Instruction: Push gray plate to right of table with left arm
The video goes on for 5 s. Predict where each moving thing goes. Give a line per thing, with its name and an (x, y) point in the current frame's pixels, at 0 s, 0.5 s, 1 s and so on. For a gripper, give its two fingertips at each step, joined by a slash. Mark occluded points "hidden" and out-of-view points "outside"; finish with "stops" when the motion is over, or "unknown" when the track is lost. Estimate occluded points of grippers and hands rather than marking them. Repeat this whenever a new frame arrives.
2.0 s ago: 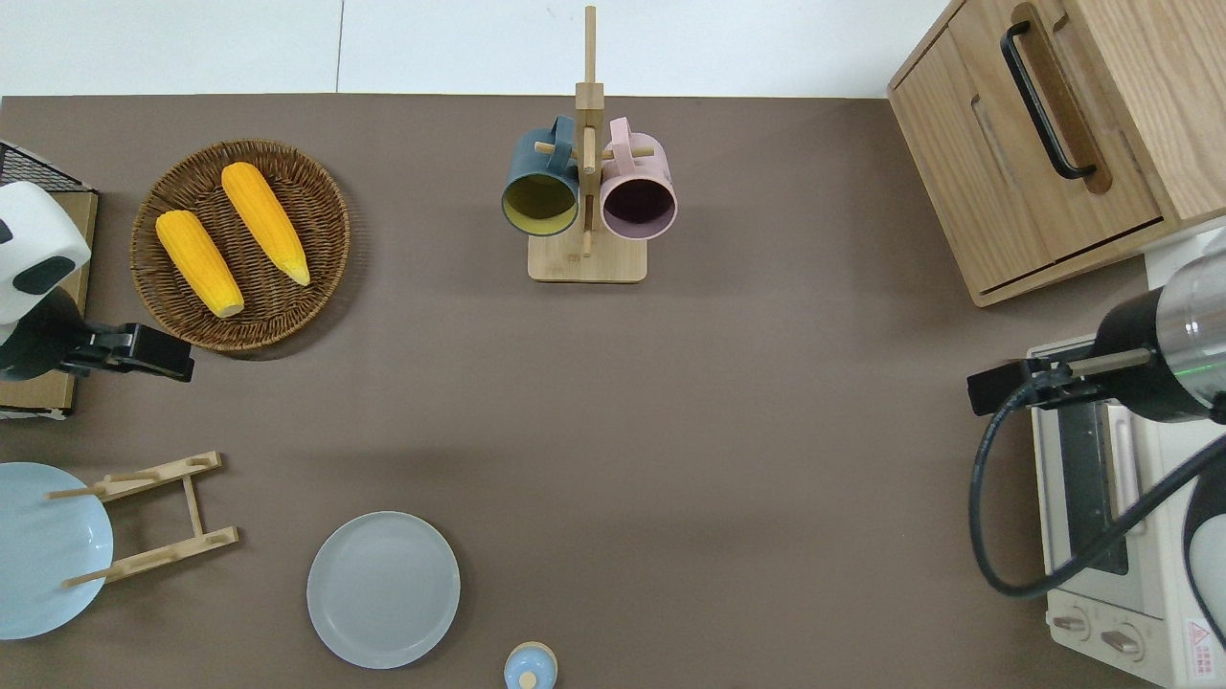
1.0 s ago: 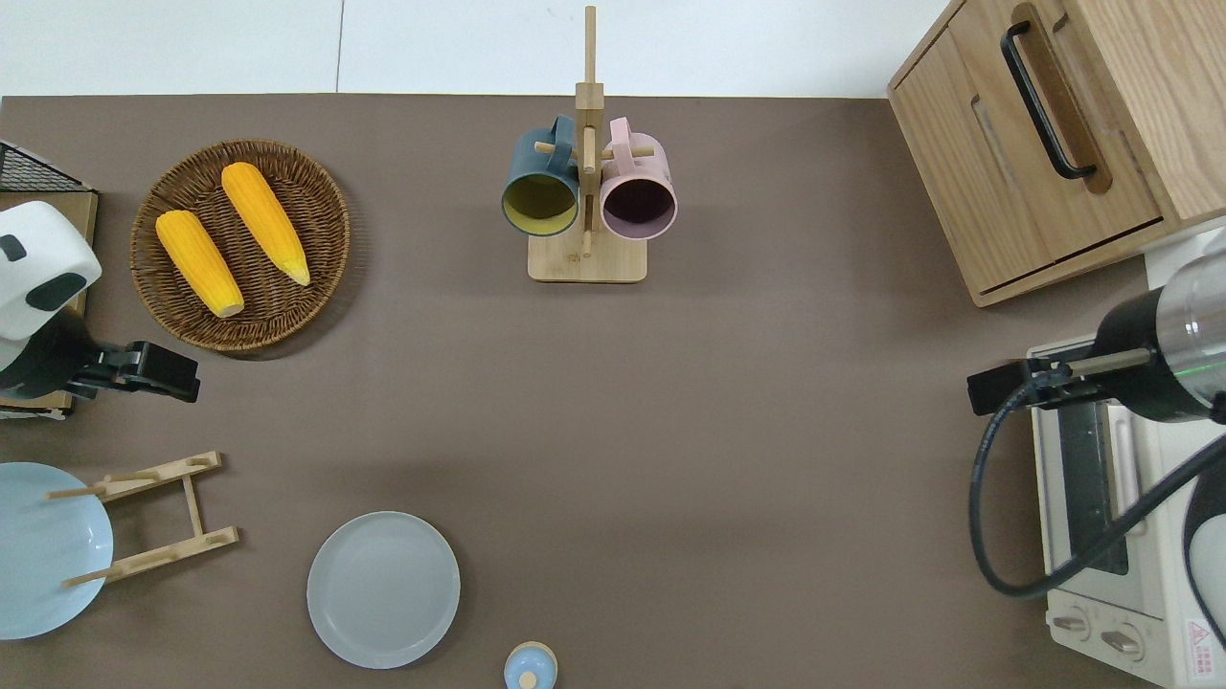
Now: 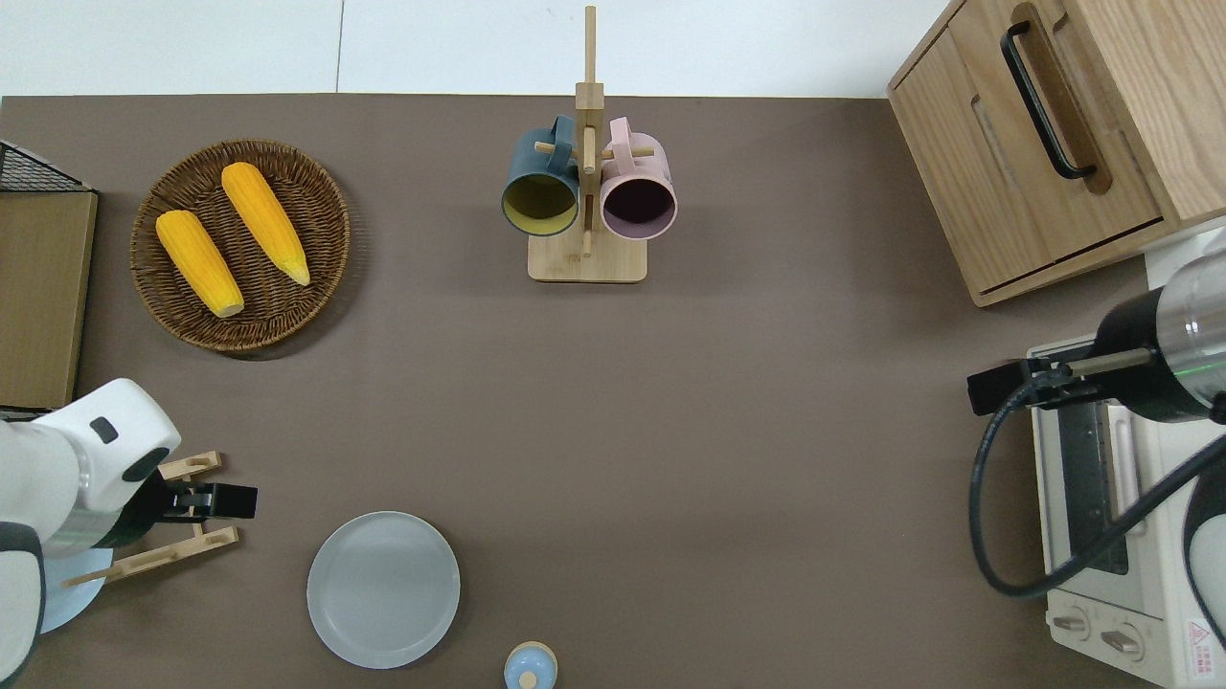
gray plate: (383, 590) (383, 590) (383, 590) (383, 590) (383, 590) (383, 590) (383, 590) (383, 590) (383, 580) (402, 564) (456, 546)
robot's left gripper: (248, 506)/(160, 508) (276, 558)/(194, 561) (324, 556)/(246, 561) (349, 531)/(278, 535) (360, 535)/(288, 536) (364, 542)/(294, 538) (357, 550)/(289, 532) (357, 553)/(300, 534) (339, 543)/(323, 538) (343, 540)/(335, 537) (397, 526)/(393, 526)

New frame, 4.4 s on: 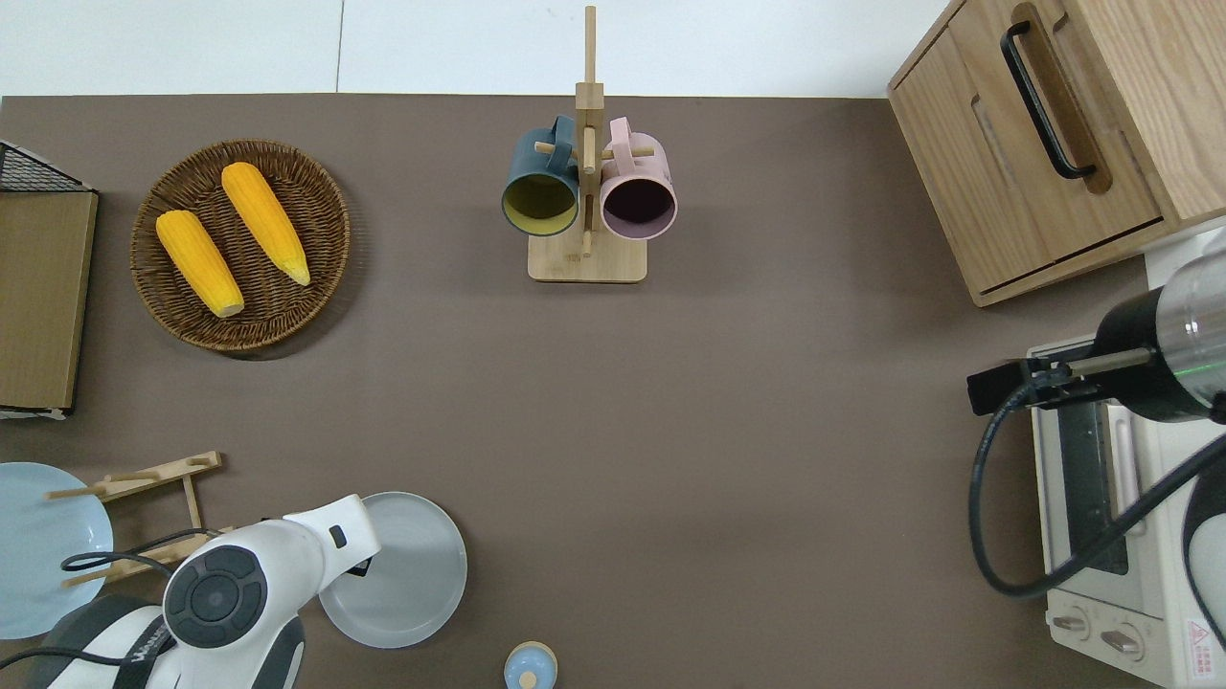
gray plate: (391, 568) (447, 549) (492, 538) (537, 528) (580, 521) (622, 514) (654, 508) (686, 503) (712, 503) (726, 503) (761, 501)
robot's left gripper: (337, 541)/(328, 538) (386, 528)/(382, 528) (441, 521)/(438, 520) (474, 515)/(470, 515) (511, 512)/(507, 512) (557, 509)/(553, 509) (585, 504)/(581, 504) (618, 504)/(614, 504) (643, 508)/(640, 508) (658, 509)/(654, 510) (693, 508)/(689, 508)

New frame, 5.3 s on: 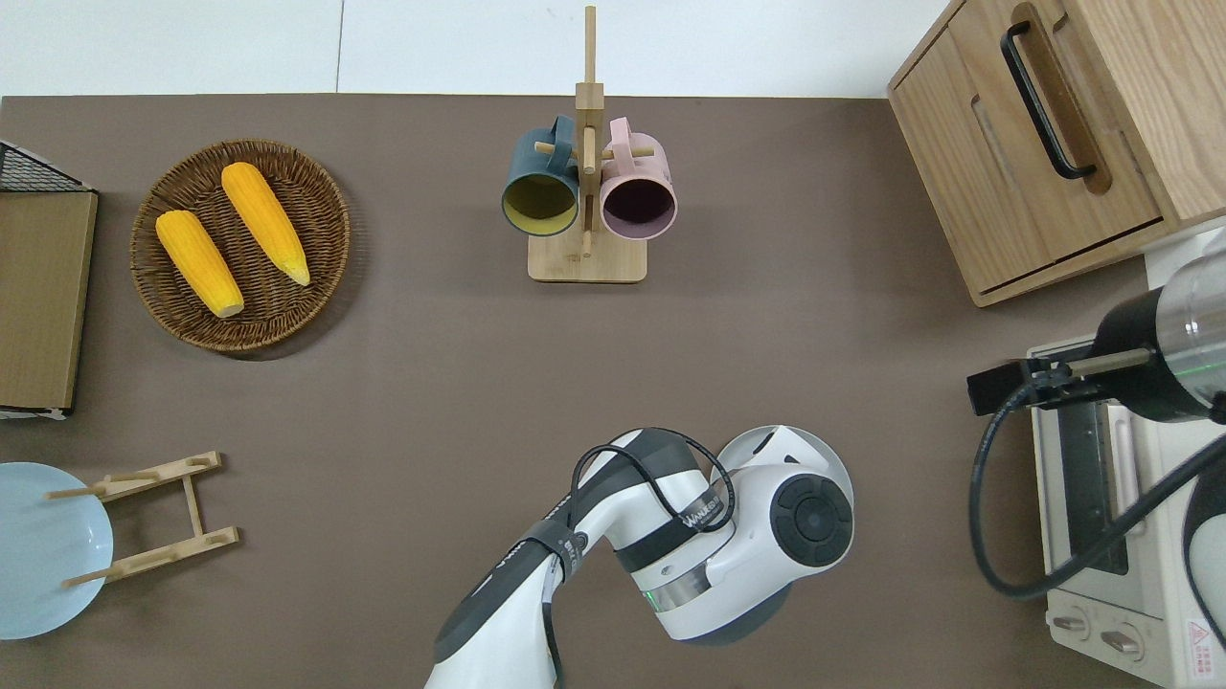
gray plate: (780, 500) (796, 496) stops
robot's left gripper: (712, 506)/(708, 506) (726, 502)/(723, 502) (740, 500)/(715, 503) (763, 496)/(698, 503) (762, 481)/(696, 490) (725, 452)/(652, 465) (648, 421)/(566, 437) (521, 392)/(426, 406) (365, 371)/(261, 374) (242, 374)/(136, 368) (223, 374)/(120, 369)

